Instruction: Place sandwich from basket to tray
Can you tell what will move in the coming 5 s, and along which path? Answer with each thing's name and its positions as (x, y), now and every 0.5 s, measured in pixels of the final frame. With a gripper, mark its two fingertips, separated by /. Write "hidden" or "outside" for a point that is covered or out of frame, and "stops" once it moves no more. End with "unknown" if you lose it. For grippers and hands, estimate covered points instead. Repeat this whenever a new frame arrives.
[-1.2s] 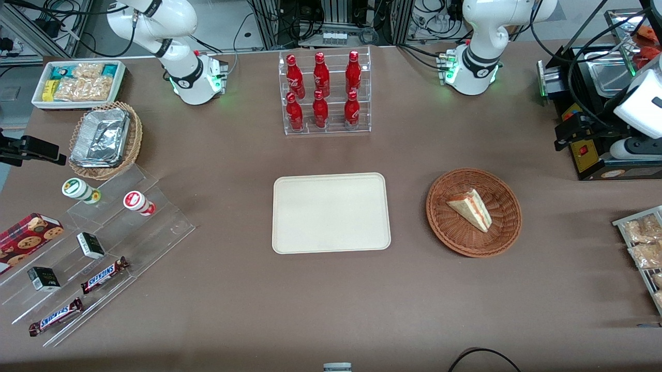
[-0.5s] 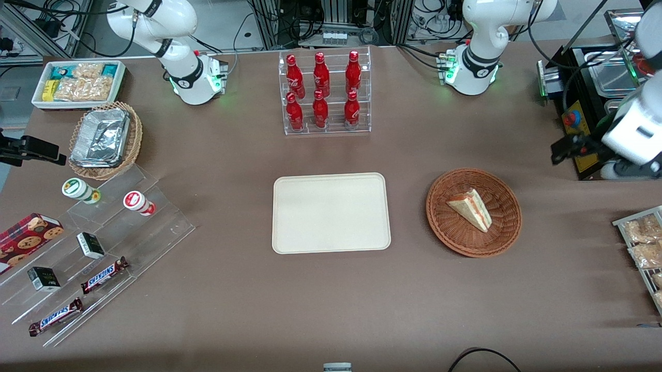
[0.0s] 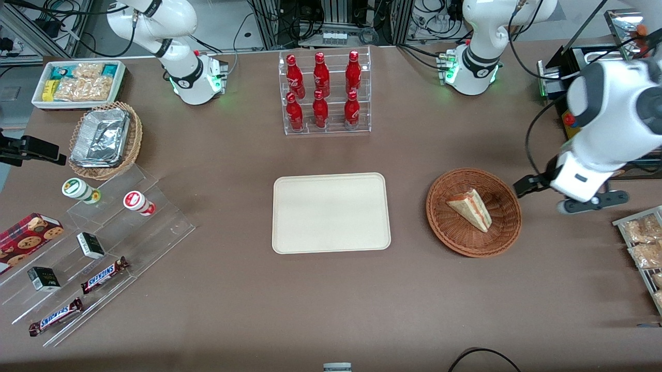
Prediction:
triangular sandwich: (471, 210) (471, 210) (471, 210) (471, 210) (471, 210) (475, 206) (433, 199) (381, 204) (354, 207) (337, 210) (333, 211)
gripper: (518, 195)/(552, 188) (475, 203)/(501, 190) (469, 206)/(490, 190) (464, 209)/(484, 193) (468, 208)/(477, 201) (476, 199)/(480, 196) (429, 186)/(434, 184) (372, 186)/(377, 185) (345, 195)/(349, 195) (335, 199)/(339, 199) (332, 203)/(336, 203)

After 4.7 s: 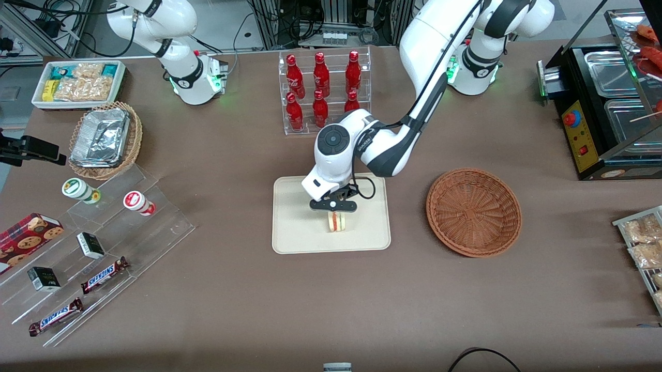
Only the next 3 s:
gripper: (334, 200)/(338, 200) (331, 204)/(336, 204) (315, 203)/(340, 204) (336, 188)/(369, 183) (415, 178)/(452, 169) (494, 156)/(535, 150) (542, 156)/(585, 153)

